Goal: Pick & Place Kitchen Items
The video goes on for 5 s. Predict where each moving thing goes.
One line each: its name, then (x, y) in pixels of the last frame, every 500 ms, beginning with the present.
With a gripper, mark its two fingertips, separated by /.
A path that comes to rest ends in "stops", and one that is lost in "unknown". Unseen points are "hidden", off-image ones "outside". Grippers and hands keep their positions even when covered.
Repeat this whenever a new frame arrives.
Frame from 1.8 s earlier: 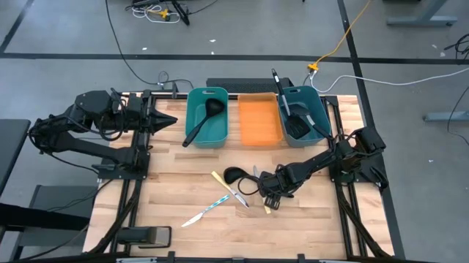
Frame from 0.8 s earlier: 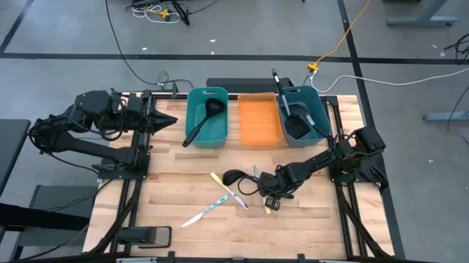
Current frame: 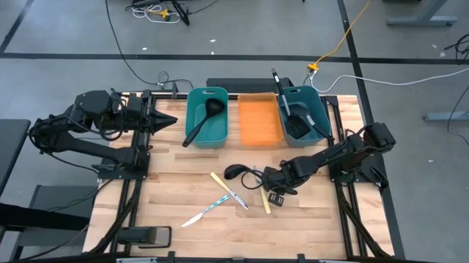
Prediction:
black ladle: (250, 175) (246, 164) (244, 142) (242, 129) (243, 115) (249, 95) (254, 85) (255, 80) (256, 74) (256, 69) (256, 69)
robot's left gripper: (178, 120)/(178, 121) (178, 120)/(178, 120) (178, 119)/(178, 119) (178, 119)/(178, 119) (178, 118)/(178, 118) (178, 118)/(178, 118) (178, 116)/(178, 116) (178, 115)/(178, 115) (186, 116)/(186, 118) (198, 116)/(198, 118) (210, 115)/(211, 120)
robot's right gripper: (273, 189)/(274, 187) (270, 181)/(271, 178) (261, 163)/(262, 160) (252, 154)/(253, 151) (251, 141)/(252, 138) (254, 120)/(255, 117) (256, 115)/(257, 112) (256, 110)/(257, 107) stops

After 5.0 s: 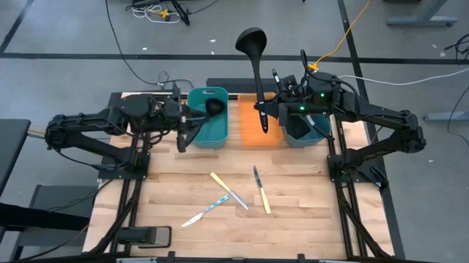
black ladle: (256, 69) (255, 71) (248, 80) (241, 89) (239, 92) (238, 93) (237, 94) (237, 94) (237, 95) (236, 97) (236, 98)
robot's left gripper: (210, 115)/(211, 120) (214, 112)/(215, 121) (219, 108)/(220, 121) (225, 107)/(224, 120) (230, 106)/(230, 117) (234, 105)/(233, 116) (234, 106)/(234, 116) (236, 105)/(235, 115) (238, 104)/(238, 114) (246, 107)/(245, 115) (246, 107)/(246, 115)
robot's right gripper: (255, 106)/(255, 105) (255, 108)/(255, 107) (250, 116)/(251, 116) (247, 125)/(247, 125) (247, 125)/(247, 125) (246, 127)/(246, 127) (246, 127)/(246, 128) stops

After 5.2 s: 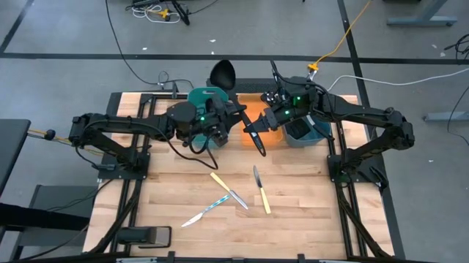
black ladle: (236, 99) (236, 99) (236, 99) (236, 99) (236, 100) (235, 104) (234, 105) (234, 105) (230, 104) (224, 103) (217, 102)
robot's left gripper: (246, 107)/(246, 116) (246, 107)/(246, 116) (247, 113)/(247, 122) (247, 115)/(247, 121) (247, 115)/(247, 120) (247, 116)/(247, 120) (247, 117)/(247, 119) (247, 118)/(247, 119) (247, 120)/(246, 122) (243, 116)/(243, 118) (231, 114)/(230, 116)
robot's right gripper: (244, 131)/(245, 131) (244, 131)/(245, 131) (244, 131)/(245, 131) (244, 131)/(245, 131) (245, 132)/(246, 133) (246, 137)/(246, 137) (245, 137)/(246, 138) (245, 137)/(246, 138) (244, 136)/(245, 137) (248, 137)/(247, 138) (256, 135)/(254, 135)

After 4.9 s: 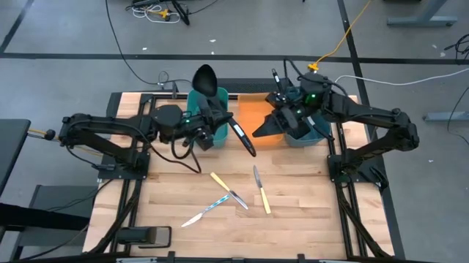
black ladle: (219, 102) (208, 100) (201, 100) (193, 99) (196, 106) (181, 104) (177, 107) (192, 117) (201, 118) (205, 117) (204, 113)
robot's left gripper: (232, 115)/(232, 116) (213, 106)/(213, 108) (200, 97)/(201, 100) (203, 104)/(204, 107) (208, 113)/(208, 116) (192, 111)/(193, 114) (187, 115)/(187, 118) (201, 125)/(201, 127) (211, 126)/(211, 128) (216, 127)/(215, 129) (212, 119)/(211, 121)
robot's right gripper: (254, 136)/(253, 136) (268, 121)/(266, 120) (266, 107)/(266, 107) (271, 103)/(271, 103) (273, 102)/(273, 102) (272, 101)/(272, 101) (272, 100)/(272, 100) (270, 102)/(270, 102) stops

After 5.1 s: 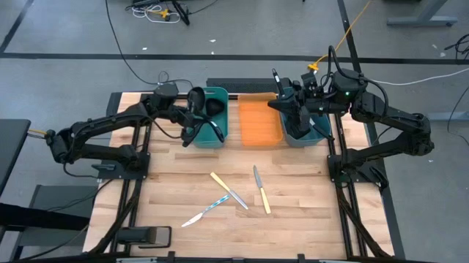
black ladle: (204, 113) (202, 113) (208, 113) (208, 112) (213, 103) (209, 102) (208, 102) (208, 103) (207, 105) (207, 106) (209, 110)
robot's left gripper: (211, 119)/(211, 121) (211, 119)/(210, 121) (217, 119)/(216, 122) (217, 117)/(217, 120) (221, 108)/(221, 110) (216, 101)/(216, 103) (214, 104)/(214, 106) (214, 104)/(214, 107) (212, 109)/(212, 112) stops

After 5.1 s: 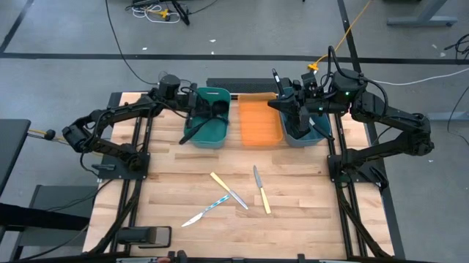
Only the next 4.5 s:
robot's left gripper: (212, 108)/(212, 112) (212, 107)/(211, 112) (212, 103)/(212, 108) (211, 103)/(210, 108) (208, 111)/(207, 116) (210, 112)/(210, 116) (207, 117)/(207, 118) (208, 123)/(208, 124) (206, 125)/(206, 126) (197, 125)/(197, 125)
robot's right gripper: (268, 104)/(268, 103) (268, 104)/(268, 103) (268, 104)/(268, 103) (268, 104)/(268, 103) (268, 104)/(268, 104) (268, 106)/(268, 106) (268, 122)/(269, 122) (258, 141)/(259, 141) stops

